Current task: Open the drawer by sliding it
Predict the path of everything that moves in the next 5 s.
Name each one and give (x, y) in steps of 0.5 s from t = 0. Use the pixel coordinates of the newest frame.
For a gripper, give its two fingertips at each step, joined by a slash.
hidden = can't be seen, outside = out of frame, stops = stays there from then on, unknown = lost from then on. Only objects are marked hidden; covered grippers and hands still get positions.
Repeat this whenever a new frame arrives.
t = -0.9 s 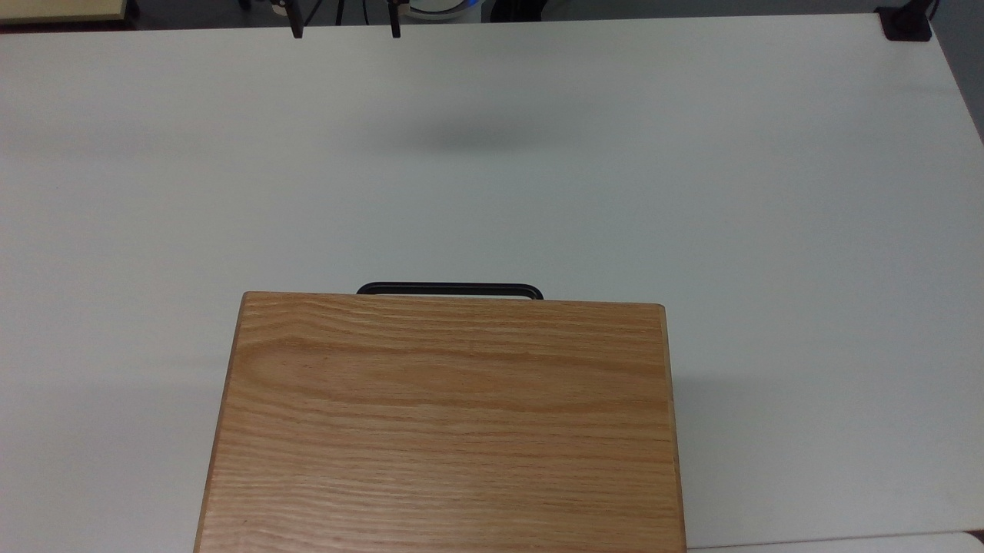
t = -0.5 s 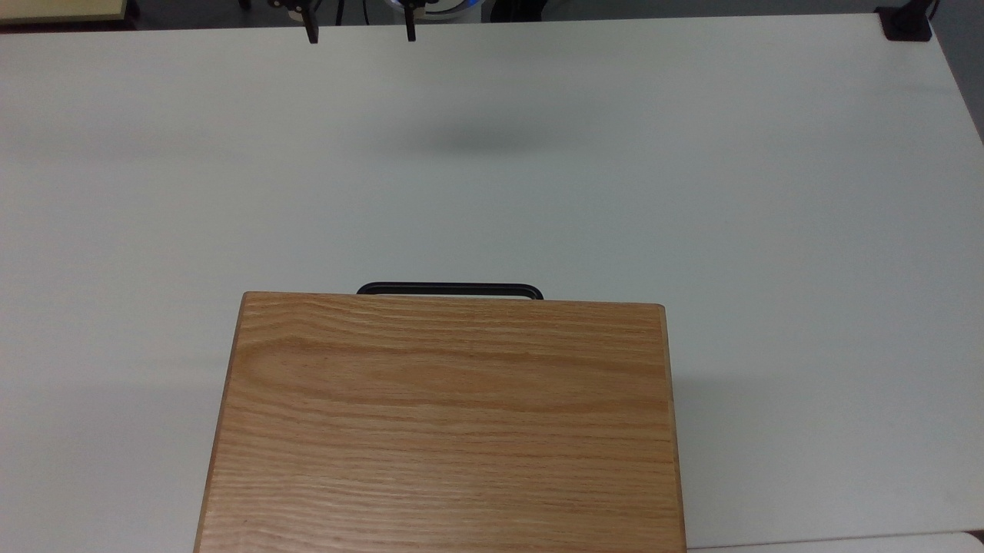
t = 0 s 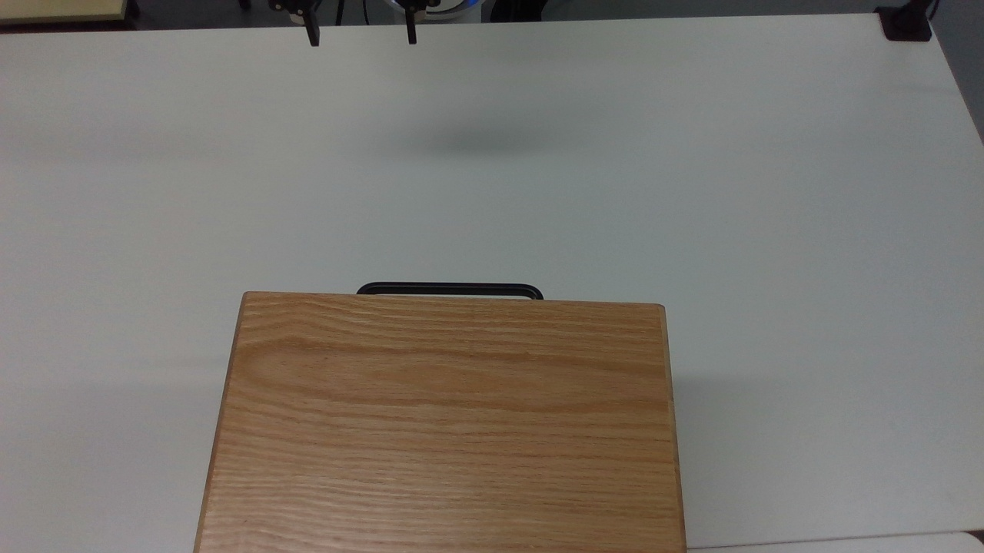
wooden drawer with black handle: (447, 418) (447, 418) (447, 418) (447, 418) (447, 418) (447, 418) (447, 418) (447, 418) (448, 418) (449, 414) (456, 361)
gripper: (323, 39)/(410, 37) (326, 44)/(412, 41) (326, 44)/(412, 43) (330, 35)/(416, 36) (312, 24)/(400, 32) (376, 82)/(426, 111) (402, 202)/(409, 230) (387, 274)/(387, 291) (417, 291)/(418, 301) (423, 292)/(425, 300) (431, 231)/(435, 241)

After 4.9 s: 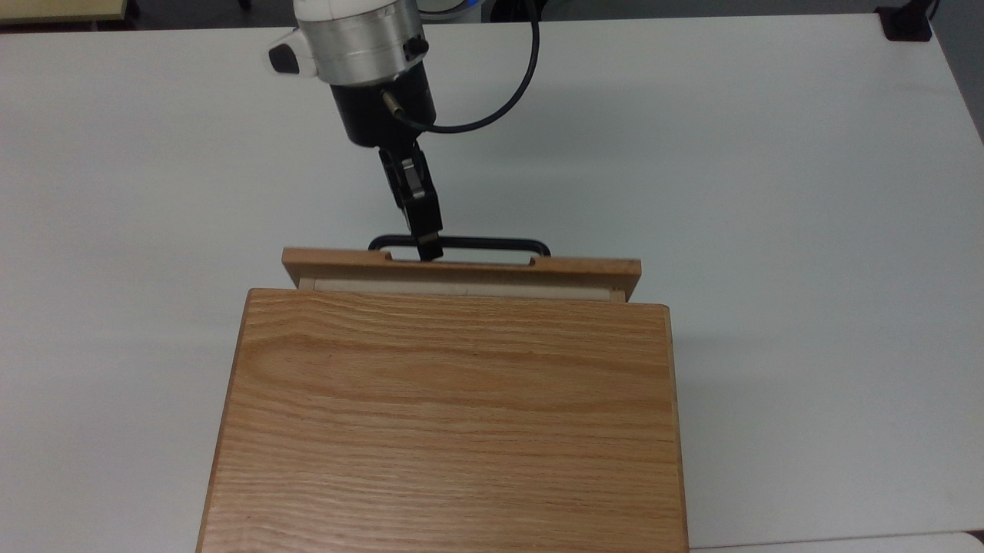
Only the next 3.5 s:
wooden drawer with black handle: (455, 372) (460, 307) (463, 254) (465, 225) stops
gripper: (430, 243)/(434, 252) (434, 179)/(439, 190) (438, 138)/(444, 148) (441, 106)/(449, 118) (449, 75)/(476, 108) (432, 48)/(473, 95) outside/(474, 19) (347, 14)/(433, 22)

